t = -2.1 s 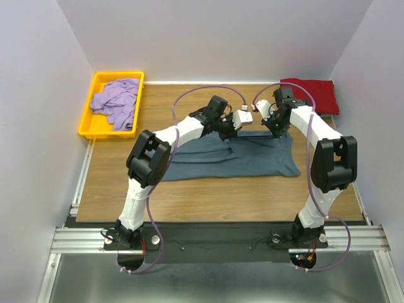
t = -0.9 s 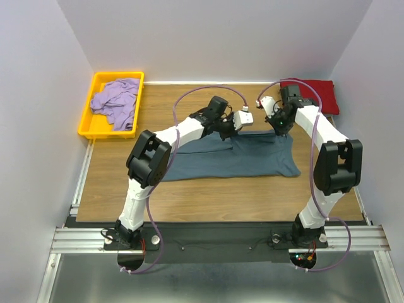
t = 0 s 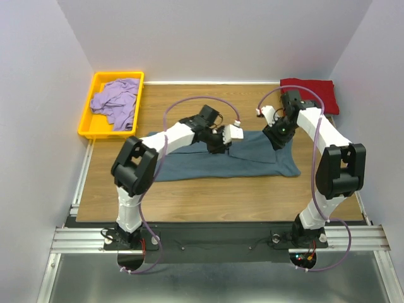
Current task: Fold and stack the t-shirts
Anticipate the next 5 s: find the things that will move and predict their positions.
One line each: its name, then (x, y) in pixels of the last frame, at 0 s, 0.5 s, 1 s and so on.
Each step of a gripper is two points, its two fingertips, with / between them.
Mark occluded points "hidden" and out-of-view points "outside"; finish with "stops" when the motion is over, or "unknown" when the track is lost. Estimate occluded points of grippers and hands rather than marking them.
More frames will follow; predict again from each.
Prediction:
blue-grey t-shirt: (222, 156) (222, 156) (221, 156) (214, 155) (204, 155) (207, 155) (208, 155) (211, 154) (222, 153) stops
left gripper: (212, 153)/(223, 153) (194, 147)/(202, 146) (178, 144)/(183, 142) (168, 153)/(171, 152) (166, 163)/(171, 161) (177, 149)/(184, 147) (184, 153)/(188, 152) (190, 165)/(194, 164) (198, 163)/(203, 161) (194, 132)/(202, 129) (204, 131)/(208, 131)
right gripper: (275, 150)/(282, 147) (273, 153)/(279, 150) (270, 153)/(275, 150) (261, 137)/(265, 135) (244, 115)/(248, 112) (246, 111)/(251, 108) (244, 125)/(248, 123) (241, 122)/(245, 121) (235, 115)/(240, 113) (235, 115)/(241, 114) (230, 124)/(235, 123)

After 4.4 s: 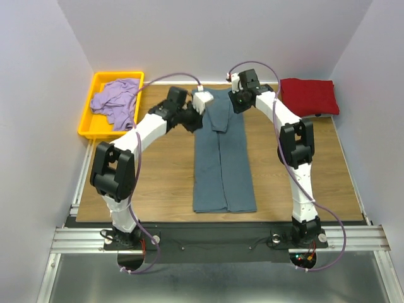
blue-grey t-shirt: (223, 152) (223, 152) (219, 143) (218, 138) (218, 139) (218, 139) (218, 139) (218, 139) (218, 139) (218, 139) (218, 143)
left gripper: (191, 132)/(200, 128) (205, 133)/(209, 132) (203, 126)/(206, 125) (200, 121)/(204, 121) (174, 122)/(187, 107) (166, 193)/(172, 186) (191, 208)/(196, 191) (193, 206)/(197, 189) (193, 206)/(198, 191) (194, 197)/(197, 193) (193, 198)/(195, 196)
right gripper: (235, 113)/(242, 112) (231, 125)/(235, 124) (228, 122)/(232, 121) (223, 117)/(229, 117) (242, 106)/(254, 125) (237, 181)/(258, 190) (238, 195)/(258, 201) (239, 195)/(254, 200) (241, 193)/(246, 194) stops

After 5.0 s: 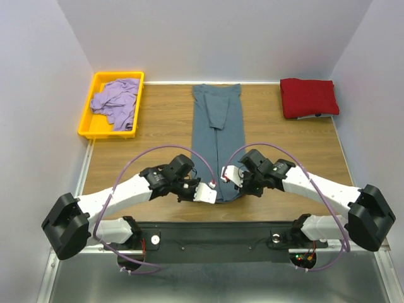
blue-grey t-shirt: (218, 143) (218, 134) (218, 128) (218, 124) (218, 123) (218, 122) (218, 122) (218, 122) (220, 119) stops
left gripper: (193, 200)/(196, 198) (190, 170)/(192, 169) (189, 148)/(192, 146) (189, 134)/(191, 132) (189, 130)/(192, 128) (186, 126)/(194, 121) (181, 117)/(193, 110) (198, 131)/(202, 129) (191, 131)/(195, 128) (186, 146)/(193, 144) (190, 152)/(194, 150)
right gripper: (242, 193)/(246, 195) (244, 165)/(247, 167) (243, 146)/(246, 147) (240, 134)/(243, 135) (241, 130)/(244, 132) (235, 119)/(247, 127) (246, 114)/(254, 118) (232, 127)/(236, 129) (238, 128)/(241, 129) (245, 138)/(250, 140) (246, 147)/(249, 149)

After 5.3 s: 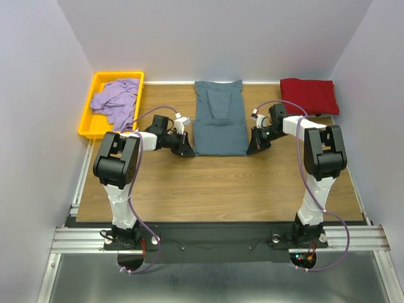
blue-grey t-shirt: (220, 119) (220, 126) (227, 136) (227, 136) (227, 136) (226, 137) (224, 148) (222, 166) (220, 167) (218, 170) (218, 172)
left gripper: (193, 157)/(196, 155) (185, 163)/(189, 161) (178, 167)/(188, 164) (192, 178)/(199, 168) (199, 181)/(202, 173) (198, 177)/(201, 173) (194, 179)/(197, 177) (191, 180)/(193, 177) (192, 170)/(194, 168) (192, 170)/(194, 169) (200, 173)/(204, 171)
right gripper: (246, 153)/(249, 155) (249, 160)/(252, 162) (257, 168)/(264, 170) (249, 174)/(265, 180) (243, 178)/(258, 183) (246, 174)/(254, 178) (251, 174)/(254, 176) (252, 171)/(256, 174) (246, 169)/(249, 172) (240, 171)/(244, 172) (231, 159)/(234, 160)

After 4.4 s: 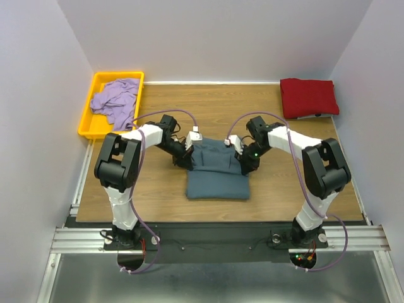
blue-grey t-shirt: (218, 169) (218, 172) (218, 175) (218, 175) (218, 173) (218, 170) (218, 168) (218, 166) (217, 162) (216, 160) (216, 159)
left gripper: (190, 170)/(193, 168) (198, 172)/(202, 171) (207, 175)/(212, 174) (211, 174)/(217, 172) (209, 166)/(214, 164) (207, 161)/(212, 160) (206, 157)/(210, 156) (206, 154)/(210, 153) (205, 150)/(209, 149) (203, 142)/(209, 139) (200, 136)/(211, 131)
right gripper: (242, 173)/(246, 175) (233, 161)/(236, 163) (223, 150)/(227, 151) (217, 142)/(222, 143) (218, 139)/(223, 142) (218, 137)/(222, 139) (217, 135)/(222, 137) (218, 136)/(222, 139) (218, 136)/(222, 139) (231, 126)/(237, 128) (246, 118)/(254, 118)

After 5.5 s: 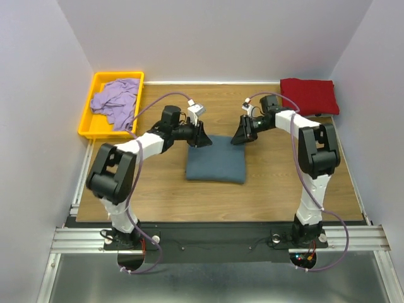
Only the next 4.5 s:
blue-grey t-shirt: (216, 159) (216, 153) (215, 147) stops
left gripper: (199, 147)/(212, 143) (197, 141)/(202, 139) (196, 142)/(201, 139) (205, 155)/(209, 152) (208, 153)/(214, 150) (211, 166)/(216, 165) (205, 159)/(210, 157) (194, 161)/(198, 159) (194, 157)/(204, 153) (220, 169)/(231, 154)
right gripper: (231, 142)/(241, 143) (230, 135)/(234, 137) (229, 139)/(233, 141) (224, 155)/(228, 158) (228, 149)/(233, 151) (232, 154)/(237, 156) (227, 155)/(232, 157) (224, 162)/(229, 164) (236, 152)/(246, 154) (252, 144)/(266, 148)

